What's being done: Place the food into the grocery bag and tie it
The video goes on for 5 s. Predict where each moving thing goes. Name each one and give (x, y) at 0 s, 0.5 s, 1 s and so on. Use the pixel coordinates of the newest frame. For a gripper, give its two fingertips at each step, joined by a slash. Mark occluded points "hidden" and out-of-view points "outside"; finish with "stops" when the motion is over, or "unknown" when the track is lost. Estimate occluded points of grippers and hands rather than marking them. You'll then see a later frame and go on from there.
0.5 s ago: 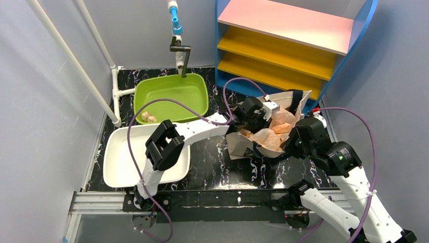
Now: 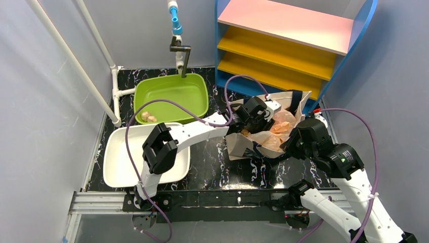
beige tote bag with dark handles: (265, 126) (265, 126) (265, 126) (265, 126) (262, 129) (249, 132) (237, 132) (232, 129) stops
orange plastic bag of food: (270, 130) (268, 129) (265, 128) (265, 127) (261, 126) (252, 128) (242, 129) (235, 126) (234, 124) stops
robot's left gripper: (261, 132)/(266, 137) (259, 111)/(274, 126) (244, 85)/(262, 103) (240, 90)/(255, 101) (250, 100)/(261, 108) (255, 107)/(256, 107) (246, 123)/(248, 124) (231, 130)/(232, 131) (227, 125)/(228, 126) (210, 114)/(230, 125) (167, 107)/(190, 110)
robot's right gripper: (282, 146)/(282, 146) (282, 146)/(282, 146) (281, 146)/(281, 146) (280, 145)/(280, 145) (280, 145)/(280, 145) (279, 142)/(279, 142) (264, 120)/(264, 120) (247, 114)/(247, 114) (244, 109)/(244, 109) (232, 100)/(245, 99) (250, 104)/(264, 102)

